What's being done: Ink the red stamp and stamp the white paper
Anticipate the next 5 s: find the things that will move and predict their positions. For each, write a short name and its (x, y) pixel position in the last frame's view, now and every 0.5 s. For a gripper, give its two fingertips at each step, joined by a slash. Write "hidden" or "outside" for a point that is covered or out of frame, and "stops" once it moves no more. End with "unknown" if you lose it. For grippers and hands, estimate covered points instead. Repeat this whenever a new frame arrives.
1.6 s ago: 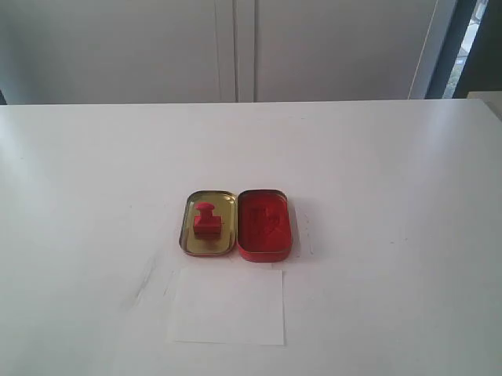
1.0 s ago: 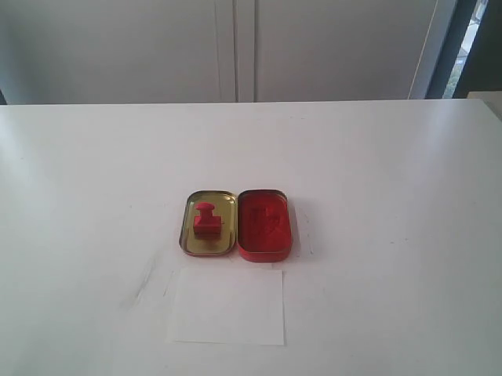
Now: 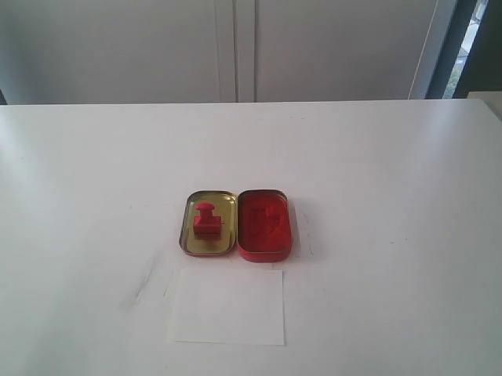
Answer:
robot's left gripper: outside outside outside outside outside (75, 181)/(77, 182) (126, 162)/(128, 164) (173, 159)/(174, 161) (203, 176)/(203, 178) (207, 195)/(207, 197) (204, 198)/(204, 203)

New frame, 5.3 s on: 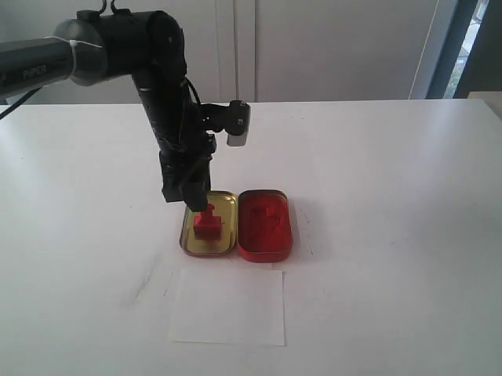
red stamp: (207, 220) (207, 220) (207, 220) (207, 220) (206, 221) (204, 221) (202, 213) (199, 202) (227, 191) (256, 181) (263, 204)
robot's left gripper: (206, 190)/(204, 212) (208, 203)/(208, 225) (212, 206)/(214, 228) (212, 208)/(214, 231) (212, 218)/(213, 232) (210, 218)/(211, 232) (207, 213)/(208, 227) (203, 200)/(206, 214) (230, 190)/(233, 206) (257, 176)/(261, 192) (271, 200)/(275, 216)

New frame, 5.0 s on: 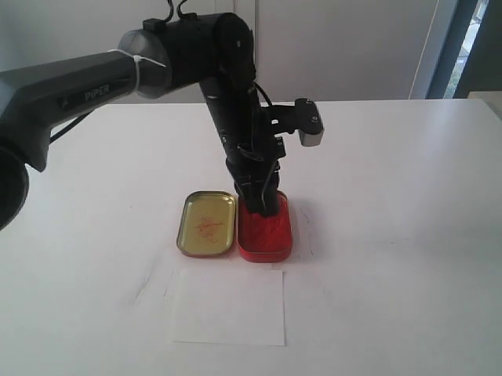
red stamp: (263, 204) (263, 214) (262, 225) (262, 231) (262, 232) (262, 232) (262, 232) (261, 229) (262, 217) (263, 212) (263, 207)
red ink pad tin: (264, 226) (264, 226) (264, 226) (264, 226) (264, 226) (264, 226) (264, 226) (263, 223) (265, 215) (267, 219) (267, 221)
robot's left gripper: (271, 200)/(275, 216) (271, 214)/(274, 230) (270, 224)/(273, 240) (270, 231)/(273, 247) (270, 236)/(273, 252) (270, 238)/(273, 253) (271, 239)/(274, 254) (268, 233)/(270, 248) (270, 220)/(272, 236) (272, 211)/(275, 227) (272, 208)/(276, 225)

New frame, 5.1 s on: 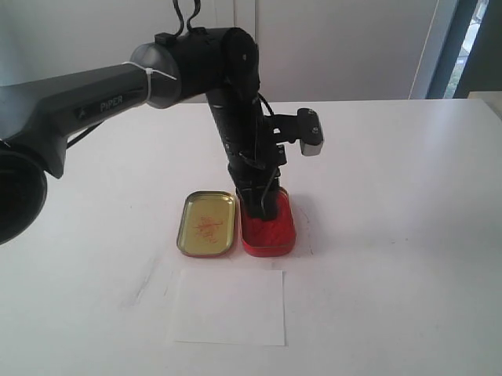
red stamp: (263, 206) (259, 183) (247, 175) (228, 175) (216, 188) (212, 223) (208, 257) (210, 281) (221, 287) (225, 291) (224, 295)
robot's left gripper: (272, 205)/(275, 222) (265, 182)/(269, 198) (254, 168)/(261, 183) (242, 165)/(248, 180) (205, 184)/(209, 200) (174, 231)/(175, 251) (195, 246)/(194, 267) (219, 274)/(216, 296) (230, 285)/(228, 307) (231, 283)/(231, 305) (230, 290)/(230, 312)

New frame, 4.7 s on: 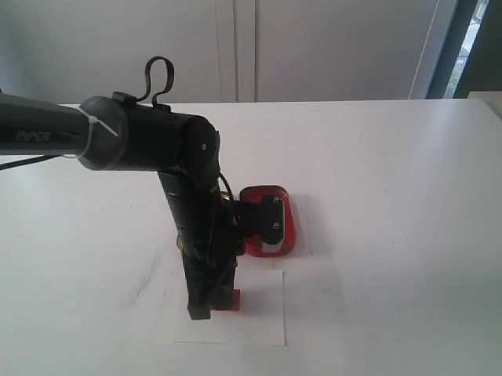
red stamp: (224, 295) (224, 295) (225, 295) (226, 295) (226, 295) (226, 294) (224, 291) (223, 288) (224, 274) (220, 253) (214, 235)
robot's left gripper: (230, 289)/(229, 310) (231, 292)/(230, 314) (231, 293)/(231, 315) (231, 298)/(231, 319) (231, 298)/(231, 319) (231, 298)/(230, 319) (232, 295)/(232, 316) (231, 286)/(230, 307) (229, 269)/(229, 290) (228, 252)/(228, 274) (219, 227)/(220, 249)

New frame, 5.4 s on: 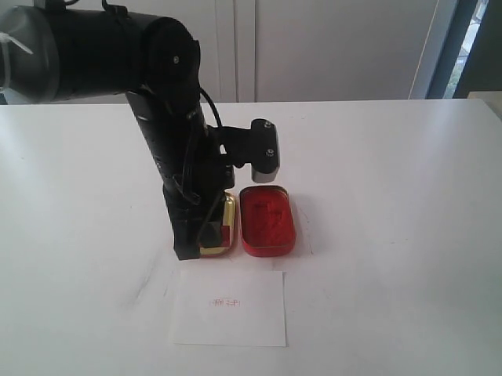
red stamp: (211, 233) (200, 218) (178, 200) (168, 189) (163, 183) (158, 177) (154, 191) (146, 219) (147, 245) (150, 249) (154, 252)
robot's left gripper: (216, 225)/(217, 247) (205, 211)/(209, 232) (174, 195)/(183, 208) (166, 182)/(177, 191) (165, 185)/(176, 189) (172, 188)/(183, 187) (151, 192)/(159, 185) (149, 229)/(158, 220) (148, 252)/(159, 243) (161, 261)/(174, 253) (158, 259)/(171, 251)

